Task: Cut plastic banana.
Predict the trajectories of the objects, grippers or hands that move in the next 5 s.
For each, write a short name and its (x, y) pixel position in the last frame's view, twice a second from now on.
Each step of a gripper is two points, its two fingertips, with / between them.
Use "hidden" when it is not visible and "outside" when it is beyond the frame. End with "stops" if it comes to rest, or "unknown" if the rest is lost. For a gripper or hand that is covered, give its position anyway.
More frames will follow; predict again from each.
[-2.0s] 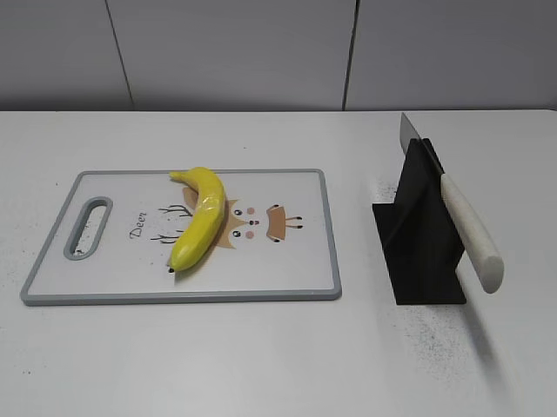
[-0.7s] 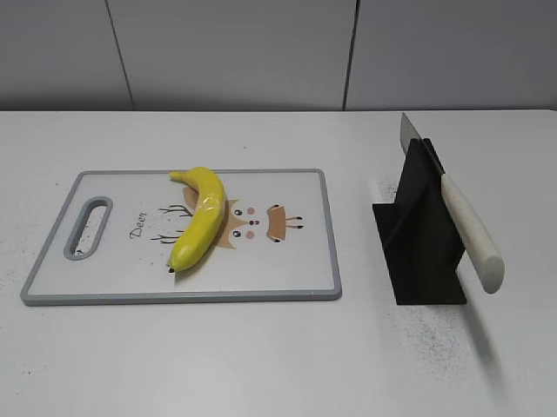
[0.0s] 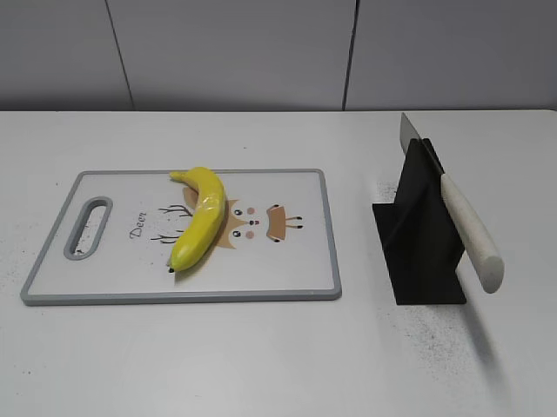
white-handled knife: (450, 198) (450, 198) (450, 198) (450, 198) (450, 198) (452, 199) (460, 196) (455, 145) (451, 85) (468, 20) (417, 17)
robot's right gripper: outside outside (546, 177)/outside (467, 224)/(528, 220) (452, 262)/(501, 257) (466, 262)/(483, 262) (477, 252)/(495, 252) (467, 171)/(485, 171) (465, 118)/(484, 118) (508, 50)/(527, 48) (486, 34)/(497, 25)

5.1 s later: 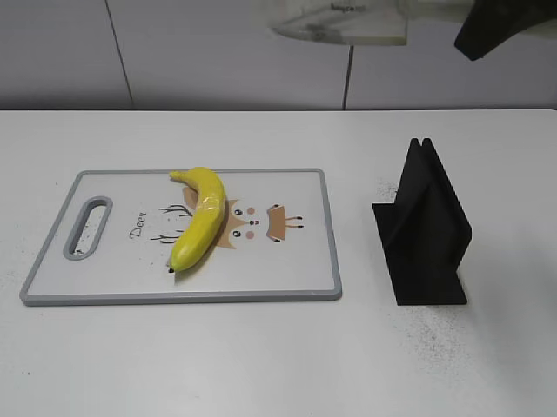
white-handled knife: (407, 17) (298, 75) (235, 111) (222, 110) (219, 101) (221, 109) (229, 139) (237, 169) (241, 182) (237, 161) (228, 106)
yellow plastic banana: (203, 217) (203, 217) (203, 217) (203, 217) (203, 217) (203, 217) (204, 216) (206, 215) (207, 212) (207, 206) (207, 206)
robot's left gripper: outside outside (45, 54)/(43, 106) (110, 96)/(103, 137) (113, 90)/(113, 90) (139, 125)/(139, 125) (150, 150)/(150, 151) (172, 203)/(172, 204) (174, 203)/(174, 203) (170, 182)/(170, 182) (155, 128)/(155, 128)
robot's right gripper: (477, 39)/(487, 29) (403, 82)/(404, 70) (349, 116)/(345, 104) (316, 109)/(313, 98) (311, 92)/(309, 80) (317, 134)/(317, 124) (312, 144)/(313, 134) (319, 209)/(319, 201) (316, 198)/(316, 189) (311, 168)/(312, 159) (309, 109)/(310, 98)

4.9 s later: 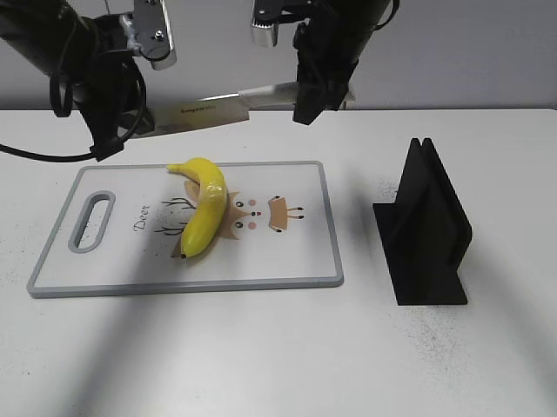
white-handled knife: (228, 109) (227, 85) (227, 60) (260, 34) (315, 7) (377, 34) (440, 71) (486, 106) (487, 129) (483, 134) (475, 148)
robot's left gripper: (157, 133)/(157, 133) (155, 102)/(159, 140) (135, 12)/(149, 70) outside outside outside outside outside stops
robot's right gripper: (310, 113)/(311, 102) (298, 106)/(298, 97) (301, 76)/(302, 66) (318, 16)/(325, 8) outside (426, 43)/(442, 41) (515, 83)/(535, 82) (520, 130)/(540, 129) (516, 155)/(536, 155) (506, 159)/(525, 159) (488, 171)/(507, 170)

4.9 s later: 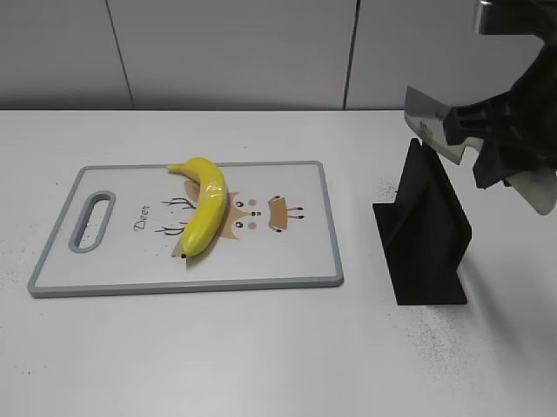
white-handled knife: (476, 146) (471, 155) (460, 173) (452, 189) (449, 195) stops
robot's right gripper: (492, 167)/(510, 166) (488, 172)/(506, 171) (475, 195)/(493, 194) (465, 212)/(484, 211) (446, 214)/(511, 209) (496, 141)/outside outside outside outside outside outside

